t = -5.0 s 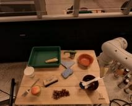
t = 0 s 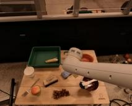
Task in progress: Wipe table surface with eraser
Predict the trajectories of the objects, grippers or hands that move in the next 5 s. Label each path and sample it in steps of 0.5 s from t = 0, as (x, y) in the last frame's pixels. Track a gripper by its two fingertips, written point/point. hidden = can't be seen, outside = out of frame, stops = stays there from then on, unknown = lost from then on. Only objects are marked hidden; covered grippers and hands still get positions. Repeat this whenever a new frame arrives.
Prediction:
robot's right gripper: (76, 76)/(67, 63) (74, 77)/(64, 64) (72, 77)/(61, 65) (69, 77)/(58, 66) (67, 77)/(56, 66) (64, 77)/(53, 67) (62, 76)/(50, 67) (60, 76)/(48, 67) (59, 76)/(46, 68) (58, 78)/(46, 69) (55, 81)/(44, 71)

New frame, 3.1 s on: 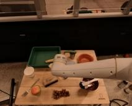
robot's right gripper: (61, 76)/(50, 67) (60, 76)/(48, 67) (58, 76)/(46, 68) (58, 79)/(46, 70) (54, 81)/(43, 72) (52, 84)/(42, 73) (53, 85)/(44, 75) (54, 86)/(45, 75) (56, 85)/(47, 75) (57, 85)/(48, 75) (59, 85)/(49, 75)

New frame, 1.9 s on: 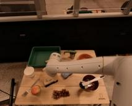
robot's right gripper: (55, 81)/(44, 71) (52, 83)/(42, 73) (53, 85)/(43, 75) (54, 86)/(45, 75) (56, 85)/(47, 75) (57, 85)/(48, 75) stops

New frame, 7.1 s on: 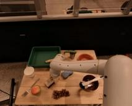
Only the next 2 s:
rectangular whiteboard eraser: (51, 82) (52, 80) (52, 80) (53, 81) (54, 82)
robot's right gripper: (53, 80)/(52, 80) (53, 78)/(52, 78) (49, 78)/(48, 78) (49, 81)/(48, 81) (55, 80)/(54, 80)

